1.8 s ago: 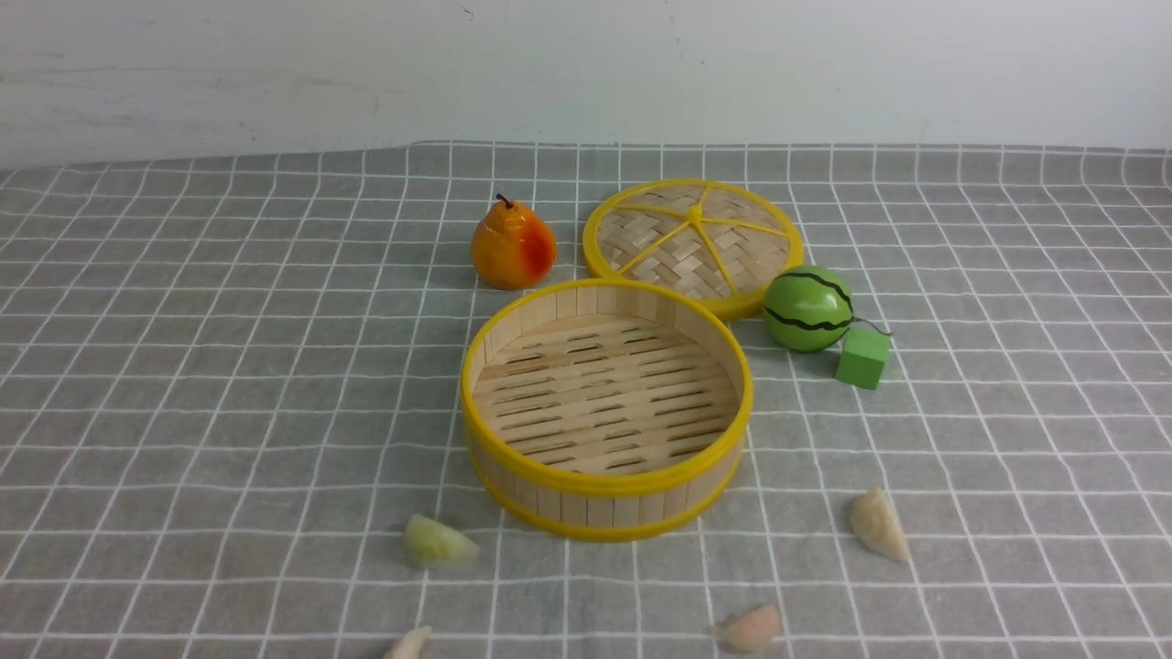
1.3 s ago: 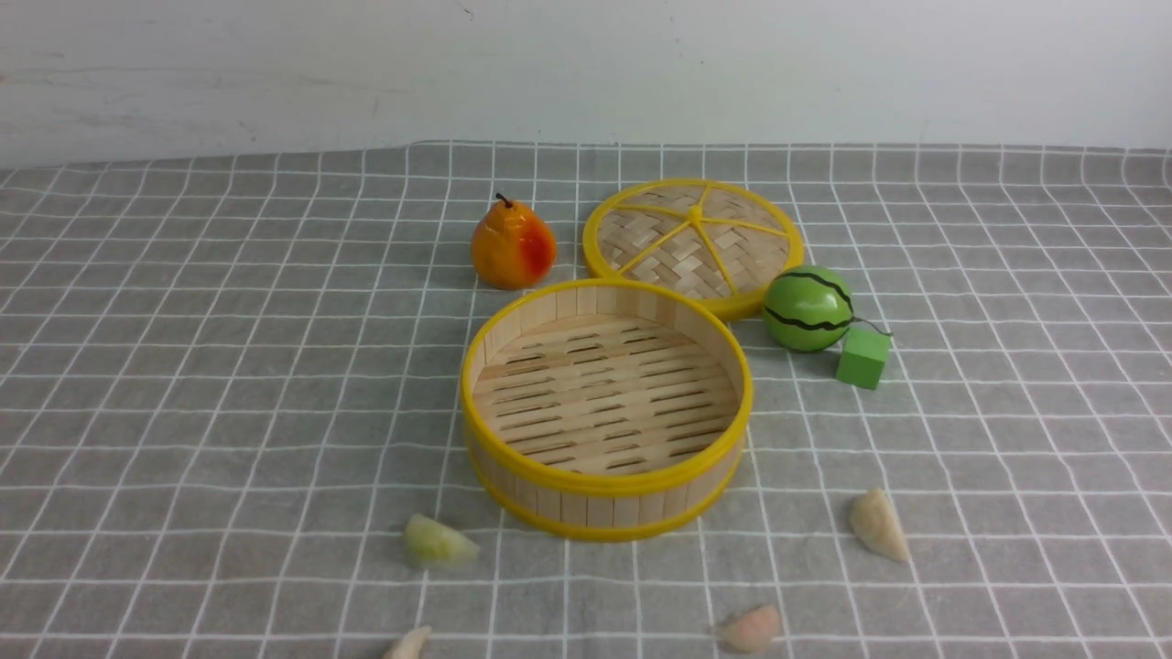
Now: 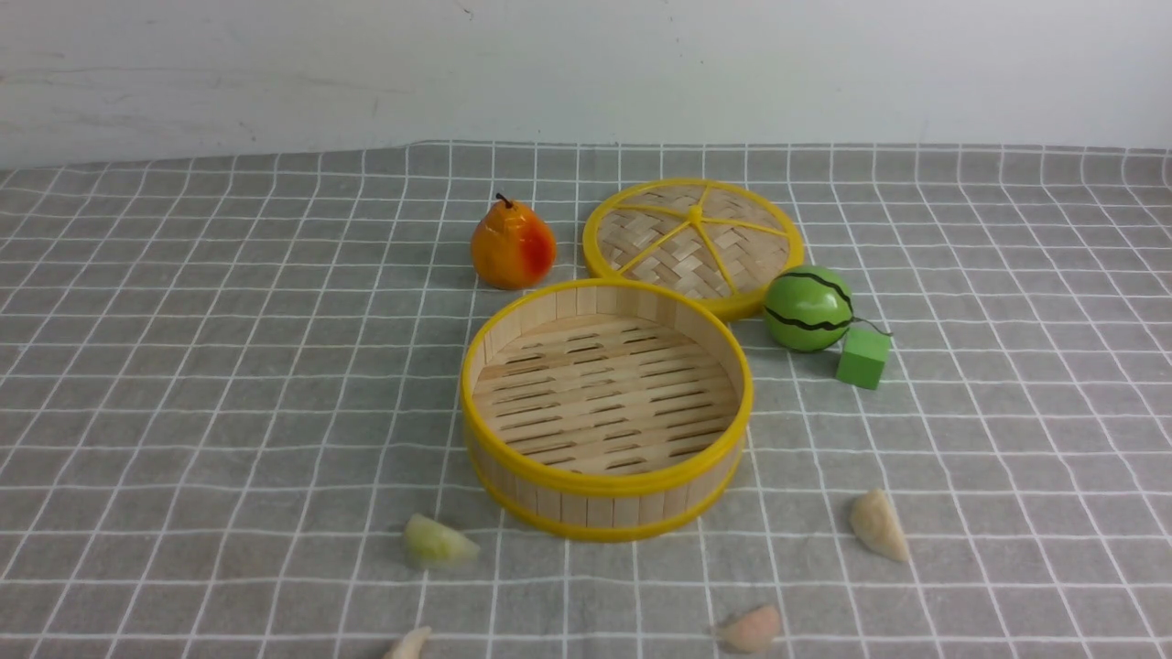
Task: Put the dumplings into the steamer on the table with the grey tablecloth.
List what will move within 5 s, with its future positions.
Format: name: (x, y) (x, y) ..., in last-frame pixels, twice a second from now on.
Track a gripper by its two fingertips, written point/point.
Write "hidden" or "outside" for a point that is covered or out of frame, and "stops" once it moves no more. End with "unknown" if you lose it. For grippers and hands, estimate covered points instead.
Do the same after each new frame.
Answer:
white dumpling: (408, 646) (408, 646) (408, 646) (408, 646) (408, 646) hidden (430, 520) (525, 418) (606, 364) (625, 379) (628, 379)
robot's left gripper: outside outside outside (95, 638)/(95, 638) (97, 613)/(103, 615) (326, 644)/outside (380, 655)/outside (537, 314)/(568, 323) (616, 376)/(642, 384) (580, 269)/(662, 291) (426, 218)/(525, 247)
robot's right gripper: outside outside outside outside outside outside outside (1076, 646)/(1079, 642) (1084, 657)/(1088, 653) (1084, 656)/(1090, 648) (1060, 636)/(1068, 626)

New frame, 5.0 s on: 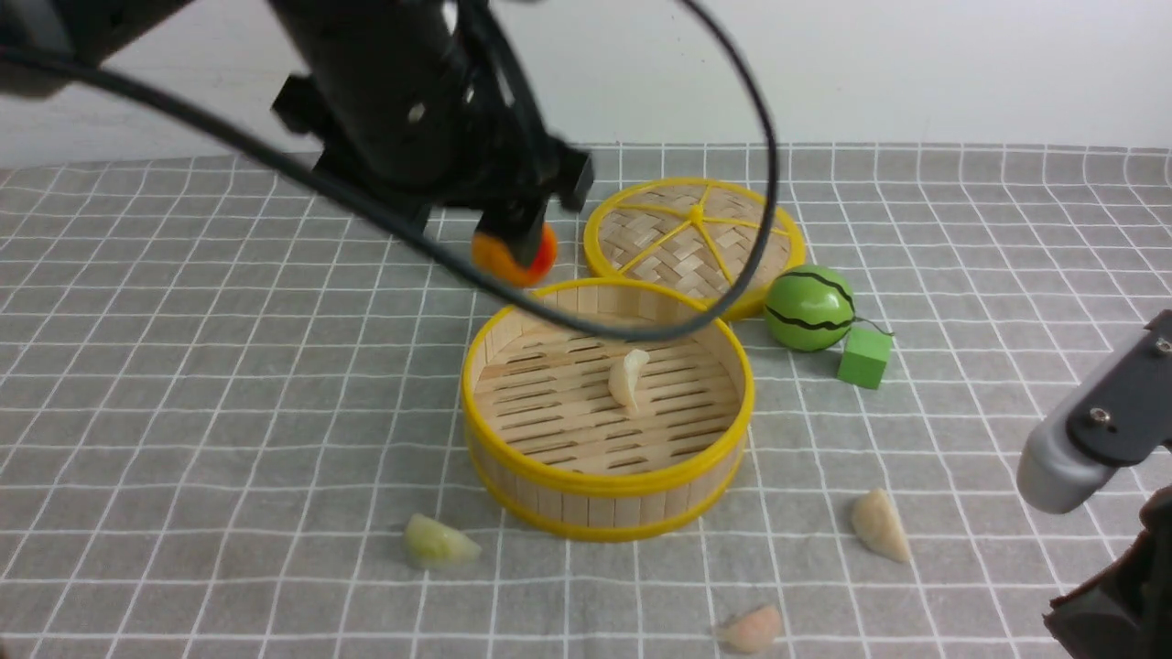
green dumpling: (439, 542) (439, 542) hidden hidden (397, 549) (397, 549) (397, 549) (388, 552) (416, 496) (524, 345) (541, 380)
robot's left gripper: (426, 218)/(525, 247) (327, 491)/(414, 523) (403, 489)/(447, 549) (420, 523)/(454, 563) (417, 505)/(426, 514) (403, 419)/(403, 419) (370, 497)/(378, 502) (373, 528)/(434, 563) (390, 525)/(420, 537) (527, 326)/(559, 328) (535, 374)/(580, 376)
robot's right gripper: (1060, 636)/(1068, 626) (1050, 644)/(1059, 632) (1048, 645)/(1058, 633) (1047, 646)/(1059, 631) (1046, 647)/(1060, 631) (1038, 635)/(1052, 619) (1029, 623)/(1044, 606) (1016, 627)/(1032, 609) (1016, 628)/(1032, 610) (997, 613)/(1013, 596) (988, 615)/(1006, 595)

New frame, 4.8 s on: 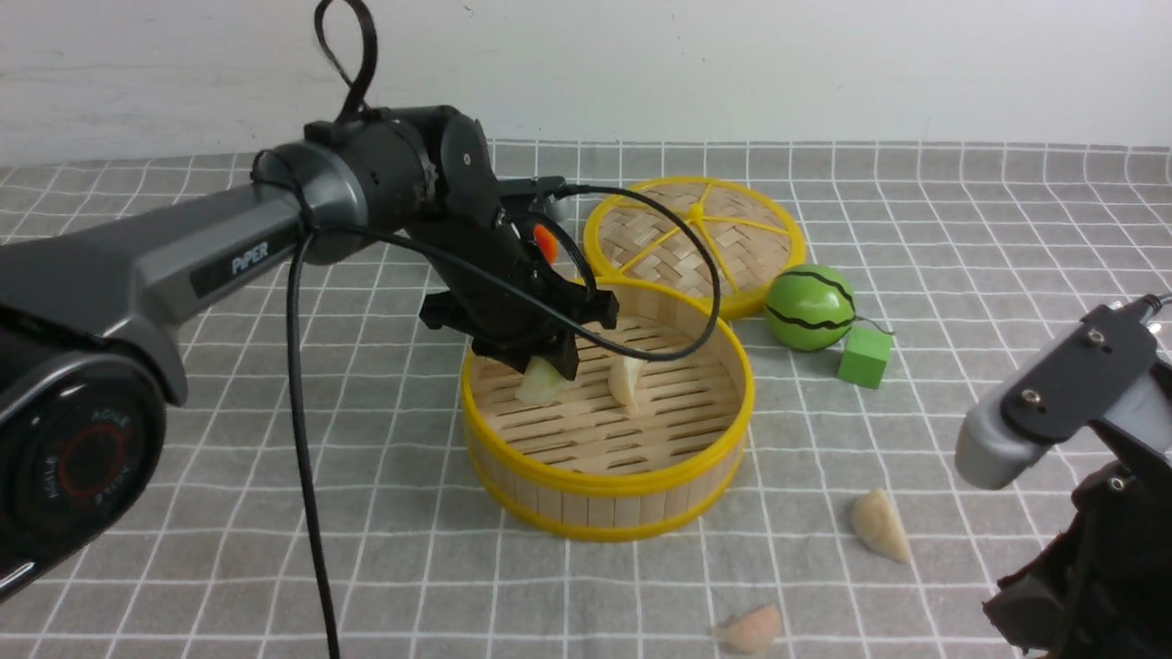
pink dumpling: (749, 630) (749, 630) (749, 630) (749, 630) (751, 617) (760, 567) hidden hidden (579, 443) stops
robot's left gripper: (548, 371)/(577, 371) (525, 282)/(587, 283) (394, 8)/(396, 8) (245, 335)/(245, 335) outside outside outside outside outside stops
robot's right gripper: (995, 624)/(1012, 605) (979, 576)/(996, 557) (822, 592)/(826, 581) (747, 652)/(748, 580) (753, 656)/(749, 604) (732, 547)/(740, 520) (579, 417)/(598, 397) (558, 463)/(594, 434) (609, 357)/(674, 306) (916, 516)/(978, 489) (846, 512)/(903, 499)

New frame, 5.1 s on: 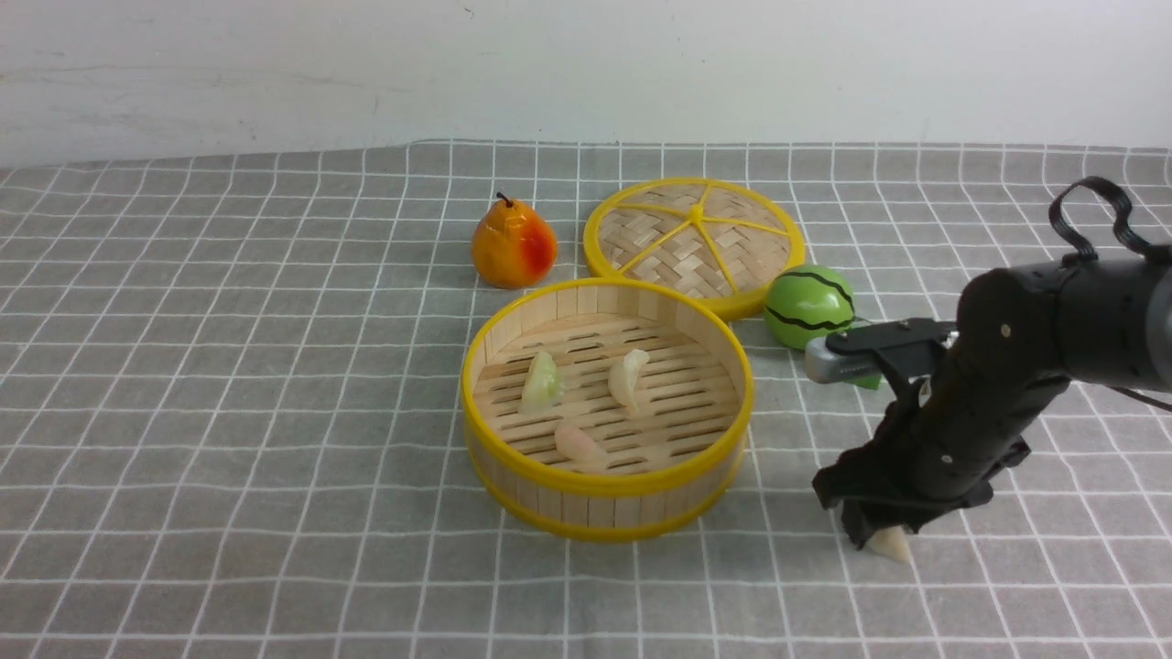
cream dumpling: (883, 529) (857, 452) (669, 397) (648, 435) stops
robot's left gripper: outside outside outside outside (108, 657)/outside (109, 647)/(120, 652) stops
robot's right gripper: (845, 529)/(899, 516) (819, 464)/(856, 451) (622, 423)/(654, 405) (619, 437)/(675, 407) (770, 304)/(780, 298) (1083, 314)/(1084, 314) outside (1166, 513)/(1169, 512) outside outside outside

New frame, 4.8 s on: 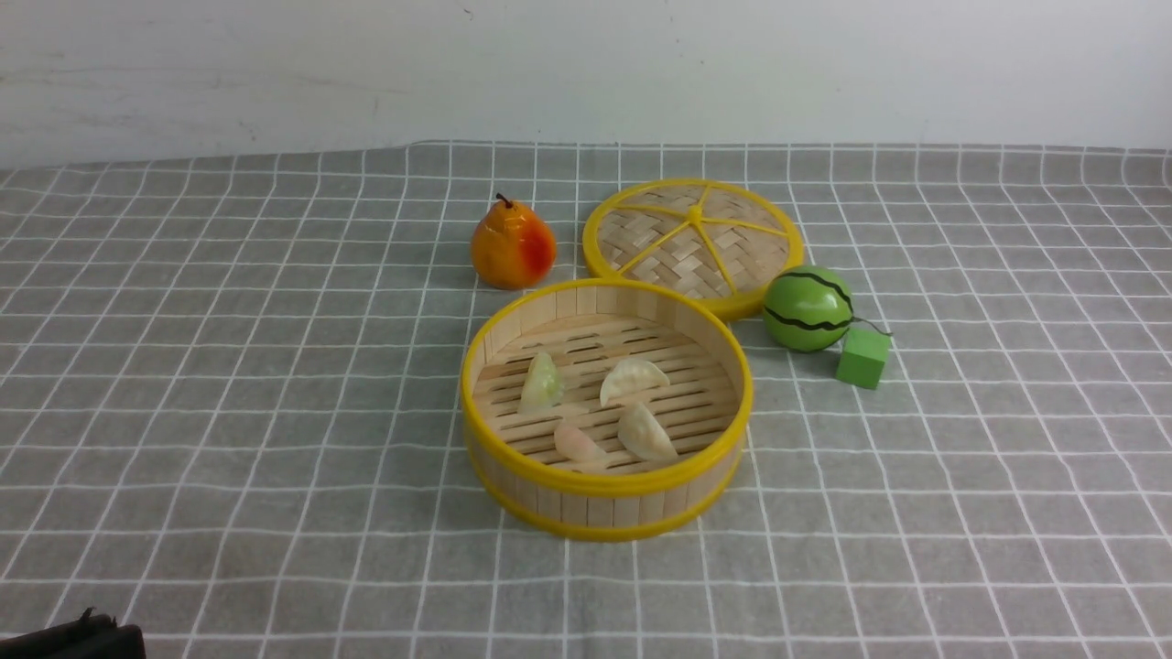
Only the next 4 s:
robot's left gripper: (104, 645)/(126, 655) (96, 640)/(121, 651) (66, 593)/(66, 593) outside outside stops

